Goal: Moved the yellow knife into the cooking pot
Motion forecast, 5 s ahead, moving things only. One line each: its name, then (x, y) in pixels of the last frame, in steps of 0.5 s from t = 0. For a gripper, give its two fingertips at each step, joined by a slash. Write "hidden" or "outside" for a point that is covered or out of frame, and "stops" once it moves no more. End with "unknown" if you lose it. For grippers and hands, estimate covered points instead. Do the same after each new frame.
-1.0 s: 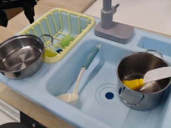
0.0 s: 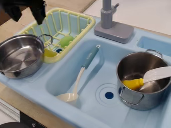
toy knife with yellow handle and white blade: (148, 78) (148, 78) (148, 78) (148, 78) (148, 78) (148, 78) (148, 78) (148, 78) (148, 78) (147, 76) (144, 72)
black robot gripper: (17, 21)/(40, 24) (46, 13)/(67, 21) (83, 22)/(103, 35) (107, 39)/(122, 58) (129, 50)/(142, 72) (138, 57)/(151, 80) (140, 63)/(150, 85) (142, 68)/(150, 89) (143, 71)/(151, 91) (142, 70)/(149, 88) (140, 67)/(147, 82)

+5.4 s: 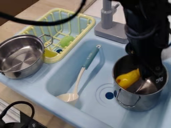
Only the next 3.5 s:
toy knife with yellow handle and white blade: (142, 69) (132, 51) (112, 35) (92, 28) (79, 29) (62, 23) (41, 25) (27, 30)
black robot gripper: (138, 65)/(144, 78) (128, 45)/(137, 57) (108, 28)/(118, 39) (88, 22)/(99, 29) (74, 24)/(86, 29) (56, 20)/(69, 24) (36, 23)/(49, 27) (21, 29)/(35, 32)

